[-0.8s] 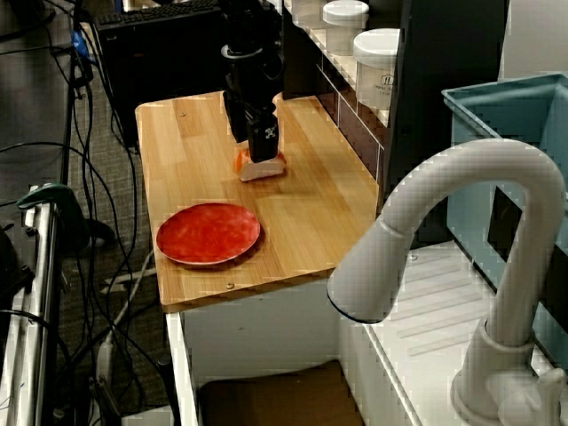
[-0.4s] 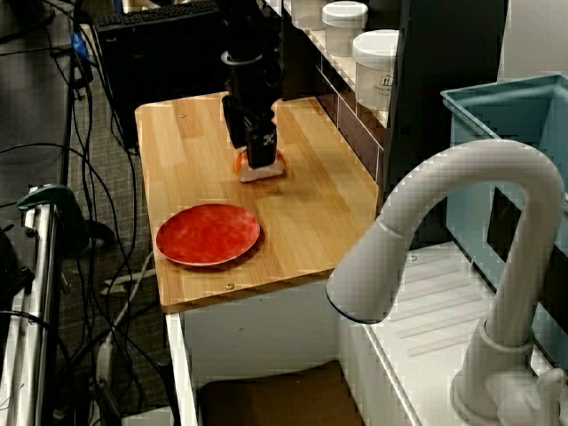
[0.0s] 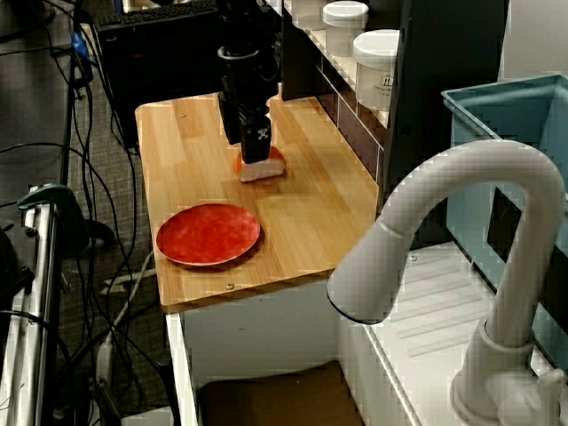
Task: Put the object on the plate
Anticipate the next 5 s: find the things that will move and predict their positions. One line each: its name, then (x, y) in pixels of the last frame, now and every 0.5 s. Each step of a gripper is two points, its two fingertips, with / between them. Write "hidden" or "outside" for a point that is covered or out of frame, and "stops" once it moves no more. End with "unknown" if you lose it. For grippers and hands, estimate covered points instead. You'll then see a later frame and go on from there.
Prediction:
orange and white toy sushi: (260, 164) (260, 164) (262, 166) (266, 163) (265, 143) (258, 104) (248, 81) (197, 96) (196, 170) (205, 219) (207, 224)
black robot gripper: (257, 162)/(233, 142) (261, 177)/(237, 154) (265, 188)/(243, 162) (268, 183)/(249, 159) (267, 161)/(248, 139) (260, 122)/(242, 100) (248, 99)/(233, 79) (194, 121)/(185, 97) (189, 197)/(181, 170) (197, 246)/(189, 217) (200, 250)/(192, 221)

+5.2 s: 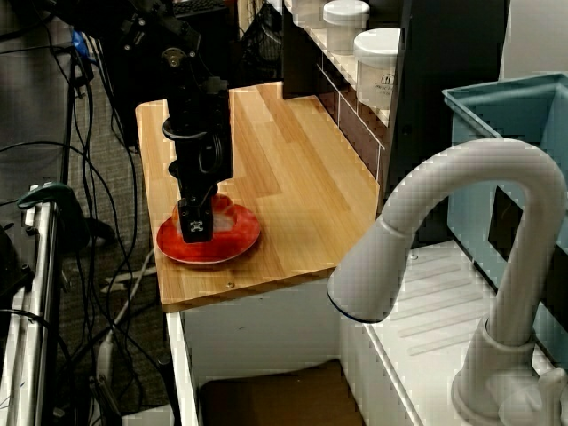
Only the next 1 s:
orange and white toy sushi: (203, 216) (202, 226) (201, 237)
black robot gripper: (198, 241)/(190, 212) (203, 248)/(194, 219) (209, 256)/(199, 225)

